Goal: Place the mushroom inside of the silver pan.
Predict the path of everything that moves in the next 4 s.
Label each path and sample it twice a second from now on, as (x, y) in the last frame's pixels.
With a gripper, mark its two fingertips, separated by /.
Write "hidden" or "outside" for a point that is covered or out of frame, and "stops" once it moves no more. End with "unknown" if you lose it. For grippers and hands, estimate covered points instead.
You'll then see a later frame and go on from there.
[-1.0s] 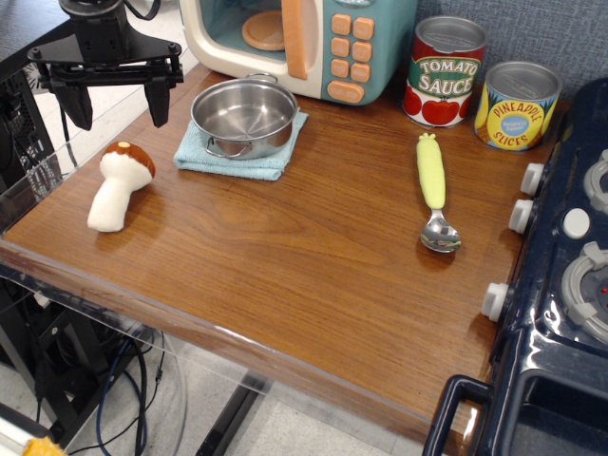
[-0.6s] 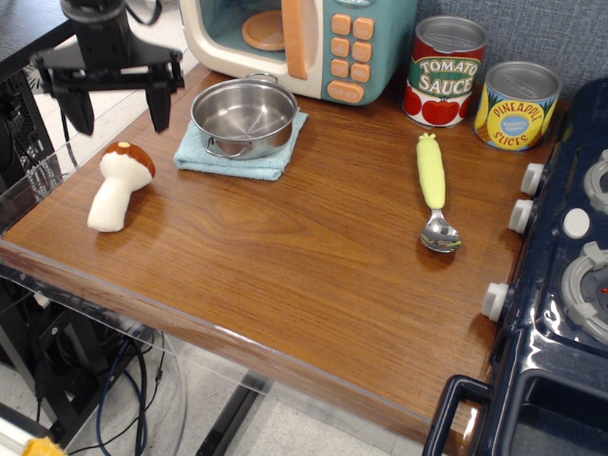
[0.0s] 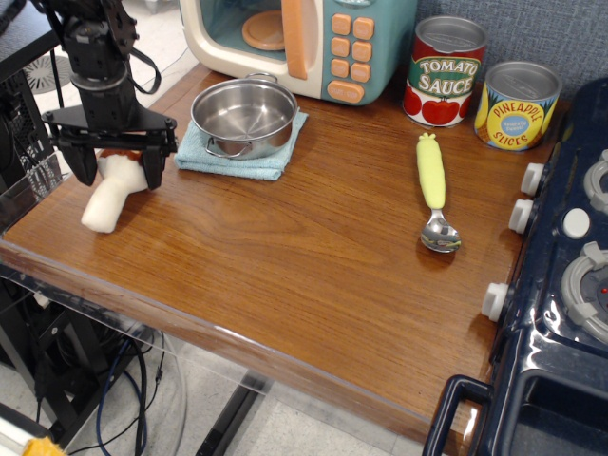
plush mushroom with brown cap: (115, 185) (105, 187) (103, 190) (115, 144) (202, 89) (236, 96) (240, 108) stops
black robot gripper: (87, 185)/(154, 188) (92, 184)/(136, 188) (90, 187)/(132, 192) (102, 139)/(145, 142) (190, 86)/(231, 89) (221, 95)/(265, 99) (216, 110)/(276, 115) (209, 100)/(272, 105) (187, 65)/(255, 63)

